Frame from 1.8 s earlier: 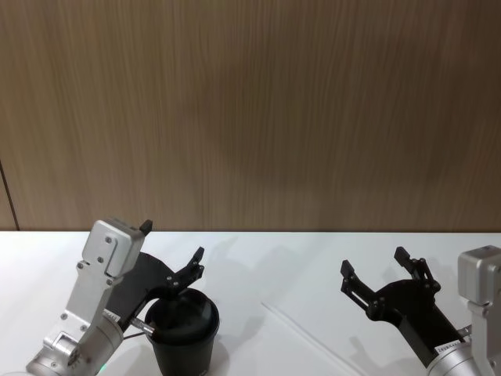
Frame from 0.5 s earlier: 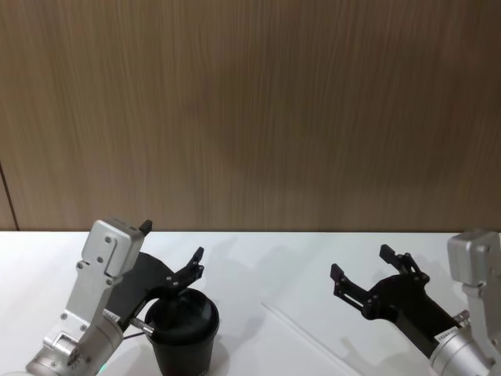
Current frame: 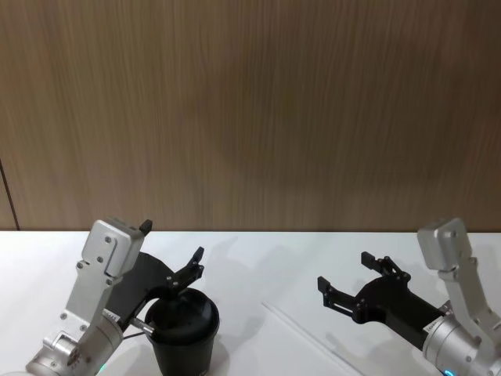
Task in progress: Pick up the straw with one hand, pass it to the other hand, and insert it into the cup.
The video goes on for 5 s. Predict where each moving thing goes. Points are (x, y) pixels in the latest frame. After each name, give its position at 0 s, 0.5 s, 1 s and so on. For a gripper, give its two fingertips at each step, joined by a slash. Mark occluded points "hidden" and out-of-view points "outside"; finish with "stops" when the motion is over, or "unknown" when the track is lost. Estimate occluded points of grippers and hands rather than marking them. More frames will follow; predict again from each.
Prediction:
robot's right gripper: (322, 280)/(364, 256) (328, 304)/(368, 277) (337, 330)/(374, 298) (342, 344)/(377, 308) (341, 357)/(374, 319) (334, 370)/(366, 331) outside/(362, 337) (329, 374)/(355, 344) outside/(346, 359) outside/(346, 366) (344, 374)/(349, 368)

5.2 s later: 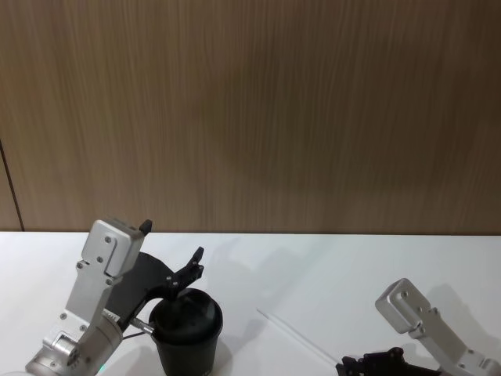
white straw: (312, 348) (320, 337) (316, 287) (293, 216) (262, 174) (229, 139) (211, 122) (206, 118) stops
robot's left gripper: (150, 222)/(200, 249) (150, 222)/(200, 249) (150, 222)/(200, 249) (150, 222)/(200, 249) (150, 222)/(200, 249) (150, 222)/(200, 249) (150, 222)/(200, 249) (151, 215)/(201, 243) (159, 183)/(209, 211) (165, 160)/(215, 187) (167, 148)/(217, 175)
robot's right gripper: (345, 372)/(350, 367) (348, 357)/(351, 355) (342, 306)/(343, 305) (319, 240)/(321, 240) (277, 190)/(278, 189) (245, 164)/(247, 164) (230, 156)/(231, 156) (226, 154)/(227, 153) stops

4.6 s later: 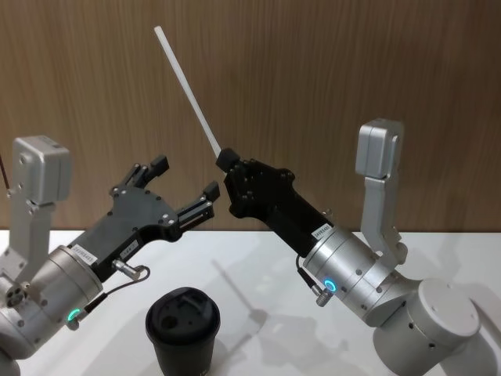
robot's left gripper: (165, 157)/(215, 184) (167, 146)/(217, 173) (166, 133)/(215, 159) (168, 126)/(215, 145) (175, 117)/(220, 126) (184, 108)/(226, 111) (196, 105)/(226, 106) (209, 107)/(221, 107) (211, 108)/(215, 108) (208, 109)/(210, 109) (207, 107)/(209, 107)
robot's right gripper: (224, 153)/(225, 152) (224, 153)/(225, 152) (224, 153)/(225, 152) (224, 153)/(225, 152) (224, 153)/(225, 152) (224, 153)/(225, 152) (224, 153)/(225, 152) (224, 153)/(225, 152) (224, 153)/(225, 152) (221, 153)/(226, 151) (208, 154)/(234, 145)

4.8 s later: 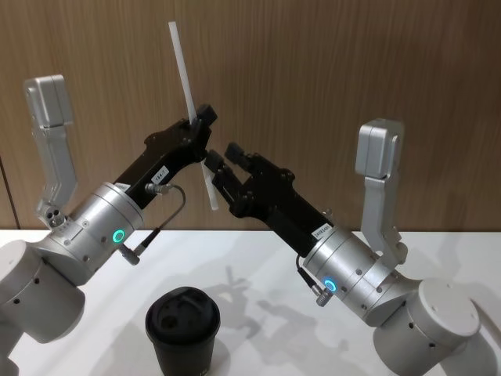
white straw: (193, 117) (196, 120) (200, 123) (204, 126) (202, 128) (200, 131) (190, 155) (180, 179) (175, 202) (171, 223) (170, 233)
robot's left gripper: (208, 108)/(209, 108) (208, 107)/(209, 107) (216, 112)/(218, 112) (217, 119)/(219, 120) (216, 120)/(218, 121) (215, 124)/(216, 125) (207, 147)/(209, 148) (197, 172)/(198, 173) (192, 193)/(194, 194) (186, 216)/(188, 217) (186, 224)/(188, 224)
robot's right gripper: (213, 153)/(230, 147) (203, 157)/(240, 144) (211, 166)/(256, 147) (255, 176)/(299, 157) (284, 188)/(329, 170) (293, 191)/(338, 174) stops

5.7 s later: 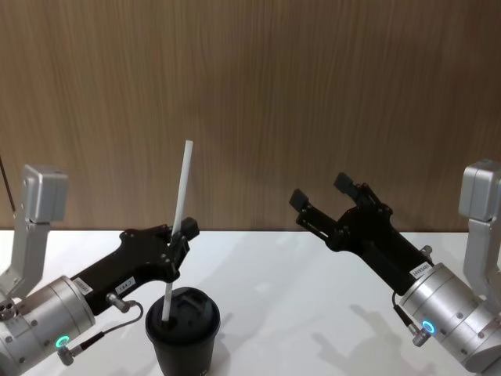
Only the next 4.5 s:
white straw: (176, 231) (179, 239) (180, 249) (182, 258) (183, 284) (171, 318) stops
robot's left gripper: (193, 222)/(194, 223) (195, 229)/(196, 230) (198, 236)/(200, 237) (199, 252)/(201, 253) (192, 249)/(207, 259) (174, 230)/(209, 254) (153, 206)/(195, 243) (127, 187)/(173, 229) (98, 174)/(152, 214) (86, 171)/(143, 210)

